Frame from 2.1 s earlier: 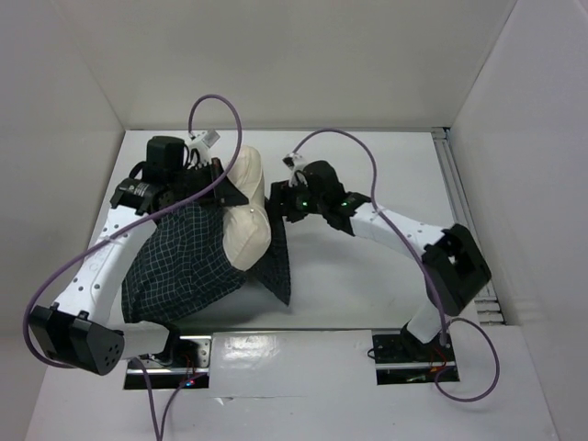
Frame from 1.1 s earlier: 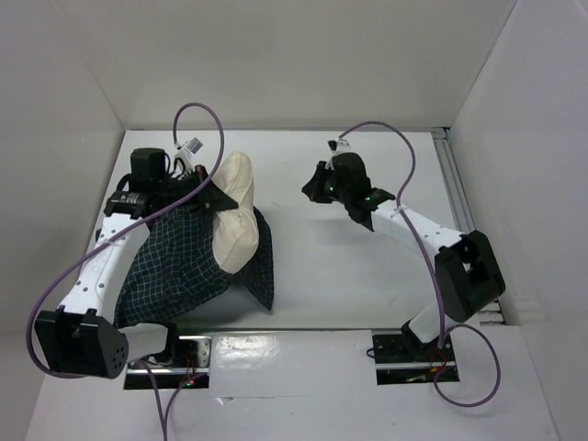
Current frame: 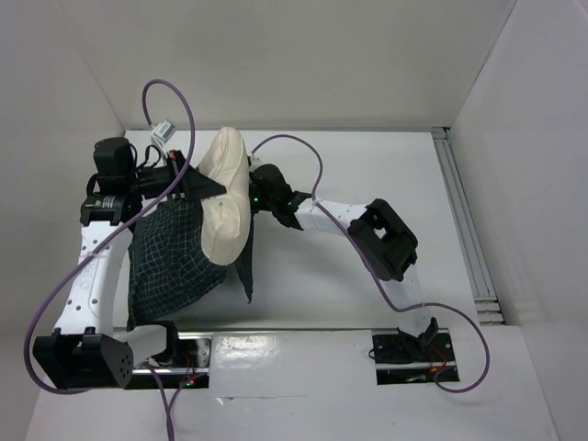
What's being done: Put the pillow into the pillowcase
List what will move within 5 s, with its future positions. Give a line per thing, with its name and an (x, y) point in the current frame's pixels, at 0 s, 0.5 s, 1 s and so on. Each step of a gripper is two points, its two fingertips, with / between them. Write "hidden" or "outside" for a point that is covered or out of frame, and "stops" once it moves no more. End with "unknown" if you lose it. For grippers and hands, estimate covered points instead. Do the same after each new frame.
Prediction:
cream pillow: (191, 226) (202, 224) (224, 231) (209, 225) (209, 221) (211, 218) (214, 223) (221, 216) (228, 218) (219, 217) (219, 217)
dark checked pillowcase: (184, 243) (213, 237) (226, 241) (213, 232) (212, 232) (210, 231) (214, 234) (229, 227) (238, 226) (230, 221) (230, 222)
robot's left gripper: (226, 188)/(226, 188) (230, 193)/(230, 193) (254, 212)/(254, 212) (257, 206)/(257, 206) (254, 195)/(254, 195) (251, 189)/(251, 189) (254, 200)/(254, 200) (252, 198)/(252, 198) (257, 203)/(257, 203) (268, 212)/(268, 212) (268, 211)/(268, 211)
robot's right gripper: (222, 210)/(222, 210) (275, 203)/(275, 203) (289, 214)/(289, 214) (308, 206)/(308, 206) (261, 210)/(272, 211) (252, 208)/(252, 208) (265, 213)/(265, 213) (297, 209)/(297, 209) (304, 216)/(304, 216) (301, 211)/(310, 214) (285, 206)/(299, 209)

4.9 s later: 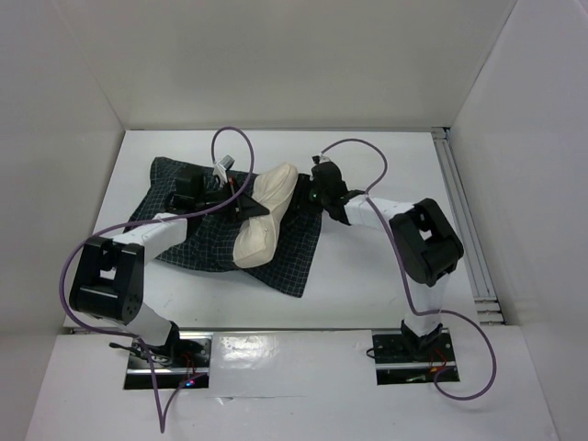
cream pillow: (219, 217) (219, 217) (229, 217) (229, 216) (231, 216) (235, 216) (245, 216) (253, 216) (253, 217) (247, 220) (227, 215)
dark checked pillowcase: (230, 221) (230, 222) (235, 219) (234, 218) (236, 218) (241, 218) (252, 219) (262, 220) (262, 221) (256, 224) (236, 217)
robot's left gripper: (268, 211)/(268, 211) (267, 213)/(267, 213) (265, 216)/(274, 211) (287, 188)/(307, 188) (295, 192)/(307, 193) (302, 197)/(302, 197) (301, 213)/(301, 213) (309, 215)/(309, 215) (310, 216)/(310, 216) (305, 220)/(305, 220) (301, 202)/(301, 202)
robot's right gripper: (287, 204)/(299, 206) (298, 214)/(298, 214) (307, 200)/(307, 200) (308, 197)/(308, 197) (308, 198)/(308, 198) (313, 200)/(313, 200) (321, 201)/(321, 201) (328, 190)/(328, 190) (315, 202)/(315, 202) (315, 225)/(315, 225) (318, 208)/(336, 208)

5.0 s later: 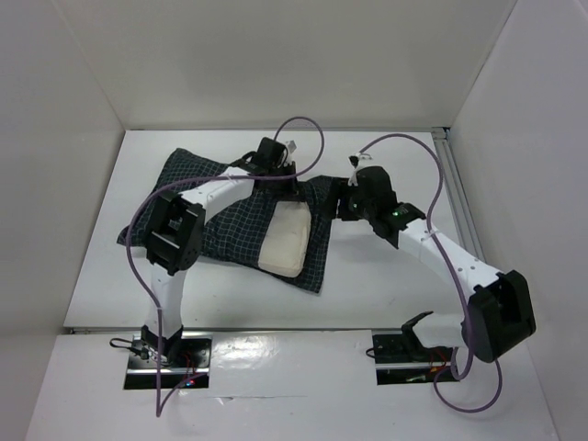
cream pillow: (226, 215) (225, 212) (224, 210) (222, 208) (215, 195) (216, 196) (216, 196) stops
dark checked pillowcase: (235, 217) (234, 214) (233, 212) (231, 209) (226, 196) (227, 197) stops
robot's left gripper: (302, 199)/(302, 199) (279, 191)/(301, 192) (282, 243)/(309, 258) (282, 240)/(282, 240) (269, 205)/(269, 205) (270, 206)/(270, 206) (270, 204)/(270, 204) (270, 200)/(270, 200) (273, 206)/(273, 206) (276, 215)/(276, 215) (274, 198)/(276, 198)
robot's right gripper: (321, 207)/(337, 208) (336, 217)/(354, 221) (343, 236)/(363, 243) (344, 236)/(363, 242) (307, 215)/(318, 219) (286, 197)/(296, 201) (284, 200)/(297, 205) (282, 197)/(282, 197) (295, 203)/(295, 203) (284, 207)/(284, 207) (298, 194)/(304, 193)

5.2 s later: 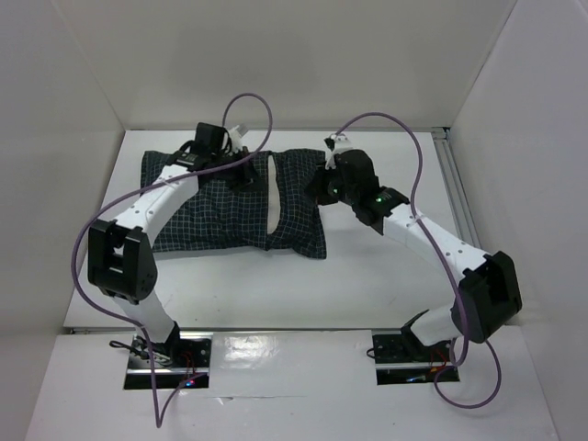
cream pillow: (220, 200) (220, 200) (220, 201) (220, 201) (221, 202) (221, 202) (221, 202) (221, 202) (222, 193) (243, 187) (261, 172)
dark checked pillowcase: (231, 201) (231, 201) (229, 202) (229, 202) (232, 204) (232, 204) (232, 204) (232, 203) (231, 192) (251, 186) (266, 172)
robot's left gripper: (266, 188)/(266, 188) (251, 194)/(257, 192) (255, 207)/(263, 205) (255, 208)/(266, 205) (265, 205)/(265, 205) (209, 158)/(209, 158) (129, 247)/(142, 223) (138, 254)/(142, 232) (146, 222)/(146, 222) (139, 147)/(139, 147) (160, 149)/(160, 149)
robot's right gripper: (305, 190)/(306, 190) (276, 188)/(289, 186) (282, 192)/(282, 192) (265, 187)/(270, 187) (296, 186)/(313, 186) (306, 241)/(325, 243) (313, 251)/(334, 253) (306, 261)/(325, 263) (318, 214)/(318, 214) (369, 123)/(369, 123) (384, 133)/(384, 133)

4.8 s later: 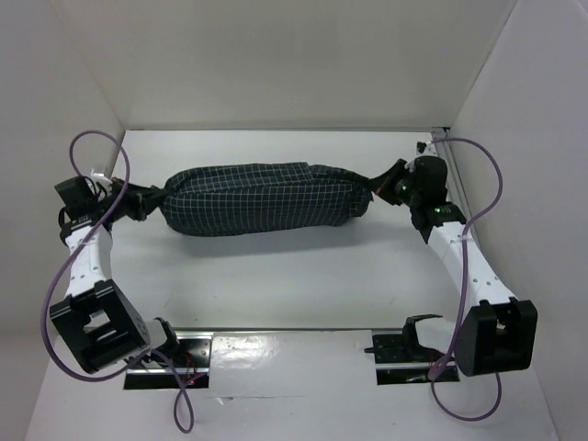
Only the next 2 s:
cream pillow: (257, 199) (265, 148) (269, 185) (276, 219) (276, 221)
dark checked pillowcase: (264, 199) (268, 147) (272, 184) (279, 219) (280, 221)
robot's left gripper: (167, 191)/(167, 191) (151, 108)/(151, 108) (143, 129)/(143, 129) (169, 144)/(179, 127) (178, 149)/(194, 138)
robot's right gripper: (371, 182)/(371, 182) (390, 82)/(390, 82) (418, 115)/(418, 115) (384, 144)/(399, 155) (394, 145)/(419, 164)

